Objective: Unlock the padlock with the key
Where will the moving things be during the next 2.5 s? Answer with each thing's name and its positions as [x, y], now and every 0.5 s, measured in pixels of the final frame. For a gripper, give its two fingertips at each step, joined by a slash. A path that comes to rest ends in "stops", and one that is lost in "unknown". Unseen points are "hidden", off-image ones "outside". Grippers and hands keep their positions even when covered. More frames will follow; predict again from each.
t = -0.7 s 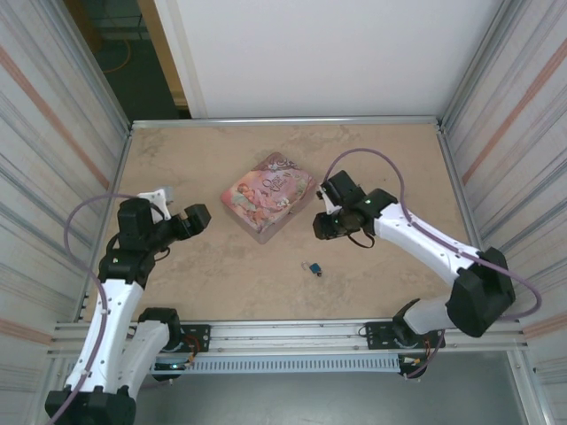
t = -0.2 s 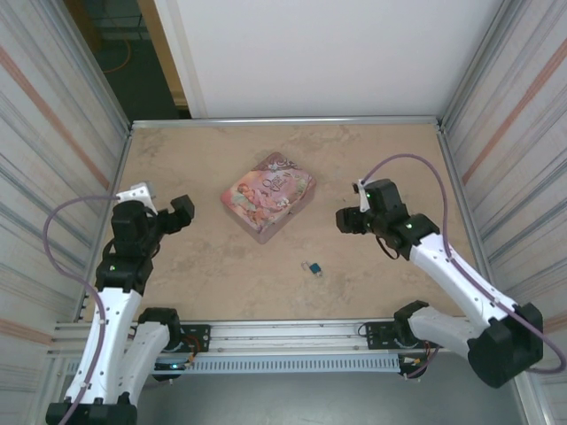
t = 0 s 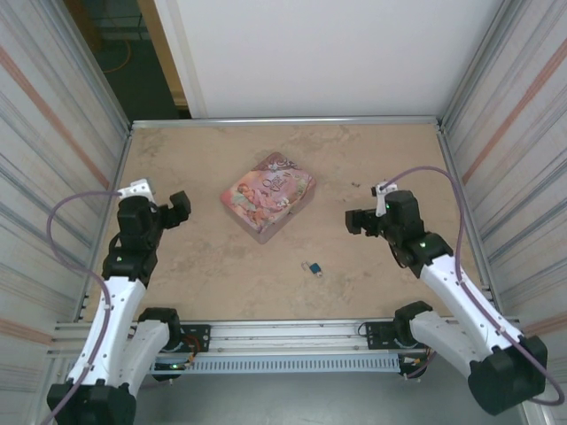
robot's left gripper: [148, 205]/[180, 195] [147, 209]/[179, 200] [157, 207]/[188, 201] [166, 200]/[197, 199] [173, 201]/[203, 202] [173, 197]/[202, 199]
robot's right gripper: [352, 212]/[383, 208] [382, 215]/[414, 218] [376, 212]/[406, 212] [370, 205]/[398, 203] [374, 198]/[402, 199] [374, 198]/[403, 198]

